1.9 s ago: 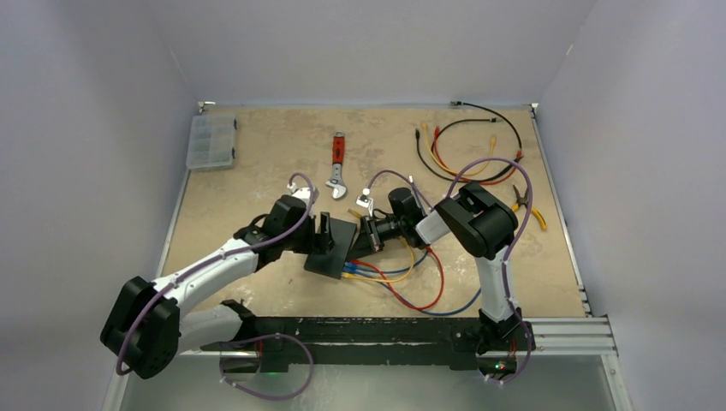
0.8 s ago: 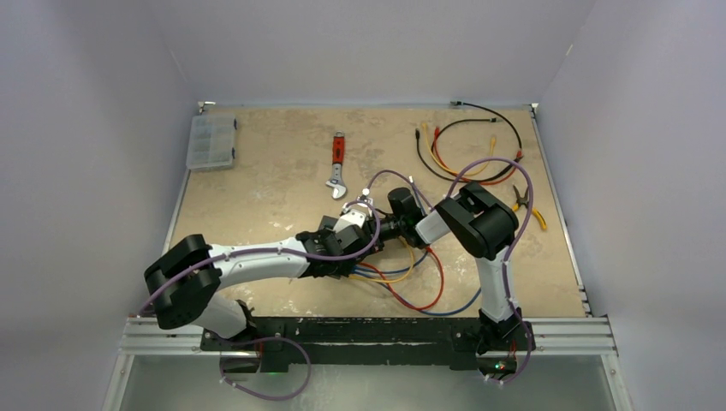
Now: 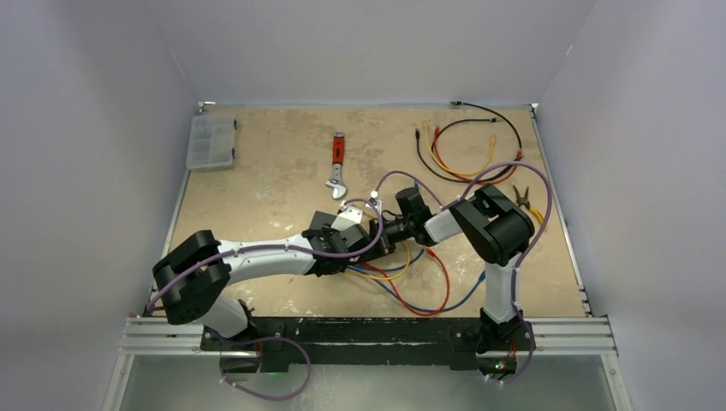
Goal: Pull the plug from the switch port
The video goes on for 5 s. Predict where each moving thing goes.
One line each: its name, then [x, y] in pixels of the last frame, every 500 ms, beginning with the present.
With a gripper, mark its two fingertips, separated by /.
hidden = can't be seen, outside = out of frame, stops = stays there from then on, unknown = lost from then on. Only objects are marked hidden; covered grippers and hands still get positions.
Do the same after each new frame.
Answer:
red ethernet cable: [407, 282] [406, 274] [402, 262] [400, 262] [399, 262] [399, 262] [399, 262] [399, 251] [393, 230] [391, 204] [406, 184]
robot's left gripper: [323, 252]/[337, 256] [325, 246]/[350, 257] [330, 243]/[359, 253] [320, 225]/[346, 227] [299, 219]/[325, 215] [271, 203]/[304, 203] [266, 207]/[300, 208] stops
robot's right gripper: [358, 261]/[359, 261] [358, 235]/[359, 235] [361, 207]/[370, 203] [370, 225]/[381, 220] [370, 233]/[381, 228] [367, 232]/[374, 229] [364, 240]/[369, 238] [366, 240]/[366, 240] [362, 216]/[363, 216] [374, 184]/[374, 184] [404, 155]/[405, 155]

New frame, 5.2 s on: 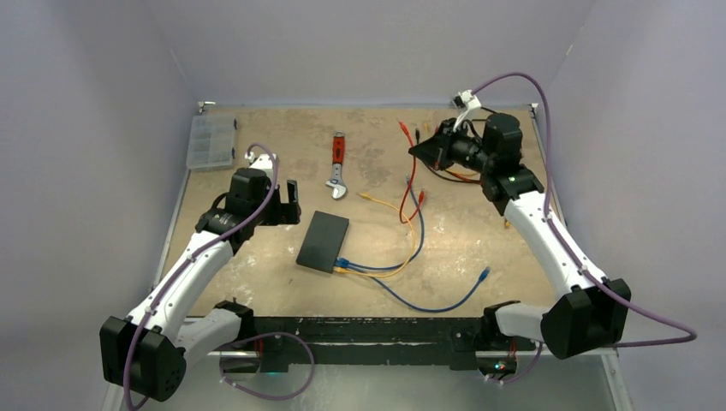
red ethernet cable: [412, 177] [419, 163] [428, 150] [437, 140] [449, 144] [461, 147] [464, 152] [462, 159] [459, 165] stops
robot's right gripper: [411, 148]/[411, 148] [417, 131]/[417, 131] [425, 117]/[425, 117] [422, 125]/[422, 125] [425, 131]/[425, 131] [448, 113]/[449, 113] [446, 119]/[446, 119] [443, 129]/[445, 129] [436, 135]/[443, 137] [425, 137]/[440, 141] [395, 159]/[412, 158]

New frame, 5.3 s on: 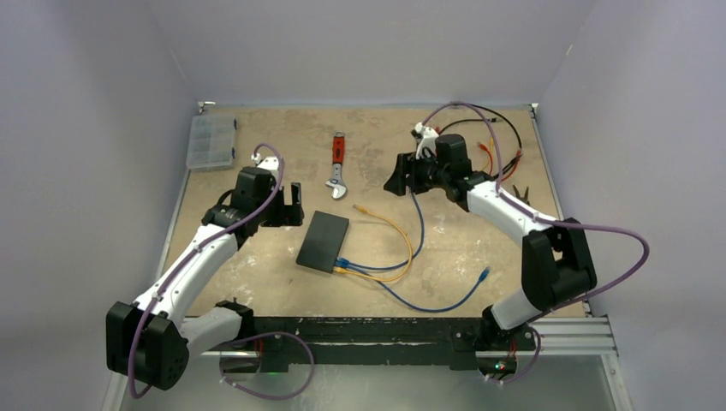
robot's left gripper: [271, 214]/[303, 214] [273, 217]/[305, 218] [288, 240]/[317, 235] [295, 244]/[318, 239] [300, 245]/[319, 241] [303, 245]/[318, 242] [304, 248]/[317, 245] [305, 224]/[326, 222] [310, 205]/[331, 207] [313, 217]/[338, 226] [316, 214]/[338, 223]
robot's right gripper: [385, 186]/[403, 182] [381, 215]/[397, 208] [369, 242]/[381, 237] [355, 258]/[365, 254] [344, 265]/[350, 263] [336, 259]/[340, 258] stops

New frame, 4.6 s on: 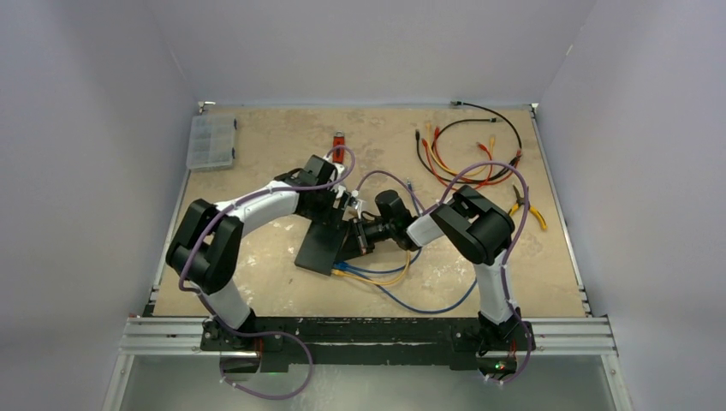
blue ethernet cable: [390, 235] [390, 236] [395, 234] [397, 232] [399, 230] [400, 232] [400, 232] [393, 228] [390, 212] [384, 190] [399, 159]
robot's right gripper: [337, 259]/[337, 259] [342, 261]/[342, 261] [346, 251]/[347, 251] [350, 236]/[361, 232] [350, 245]/[360, 239] [354, 245]/[357, 243] [354, 244]/[354, 244] [347, 217]/[348, 217] [368, 162]/[368, 162] [368, 158]/[368, 158] [392, 125]/[392, 124]

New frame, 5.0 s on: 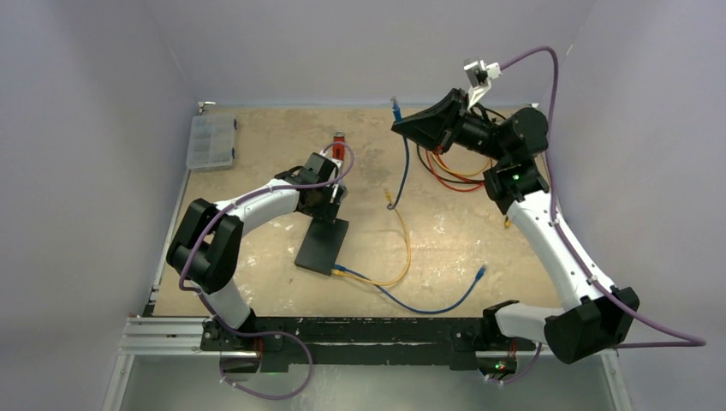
blue ethernet cable: [400, 157] [448, 114] [473, 119] [483, 148] [480, 158] [476, 168] stops
blue ethernet cable: [412, 292] [412, 292] [412, 292] [412, 292] [412, 292] [412, 292] [412, 292] [412, 292] [412, 291] [417, 282] [427, 266]
yellow ethernet cable: [380, 243] [380, 244] [377, 249] [377, 250] [377, 250] [377, 250] [377, 250] [377, 250] [377, 249] [379, 241] [382, 227]
robot's left gripper: [308, 211]/[331, 219] [307, 211]/[330, 219] [307, 210]/[330, 219] [307, 210]/[329, 218] [307, 210]/[329, 218] [307, 210]/[329, 218] [307, 210]/[329, 218] [302, 217]/[326, 220] [292, 238]/[316, 233] [308, 242]/[325, 236] [305, 241]/[325, 236]
robot's right gripper: [394, 123]/[394, 123] [436, 82]/[436, 82] [459, 60]/[460, 60] [457, 104]/[457, 104] [442, 123]/[448, 124] [421, 128]/[438, 130] [372, 192]/[387, 189] [350, 229]/[362, 224] [342, 251]/[352, 248] [333, 234]/[339, 233] [346, 232]/[356, 229]

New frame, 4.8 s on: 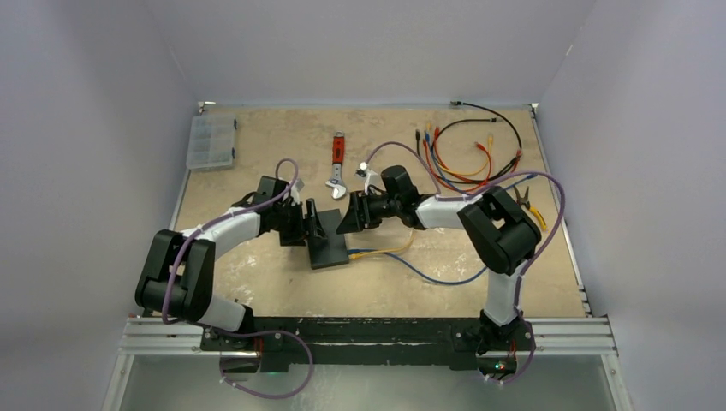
yellow ethernet cable: [382, 227] [382, 227] [386, 238] stops
robot's left gripper: [307, 242]/[327, 237] [308, 244]/[325, 240] [321, 236]/[338, 232] [313, 236]/[333, 233] [321, 244]/[335, 241] [321, 244]/[335, 241] [321, 243]/[335, 240] [320, 234]/[343, 236] [335, 231]/[361, 238] stops
robot's right gripper: [338, 230]/[348, 228] [357, 245]/[365, 243] [358, 256]/[363, 255] [363, 255]/[369, 253] [359, 259]/[363, 259] [355, 259]/[358, 259] [355, 261]/[355, 261] [355, 261]/[355, 261] [355, 261]/[355, 261] [356, 261]/[356, 261] [360, 257]/[361, 257]

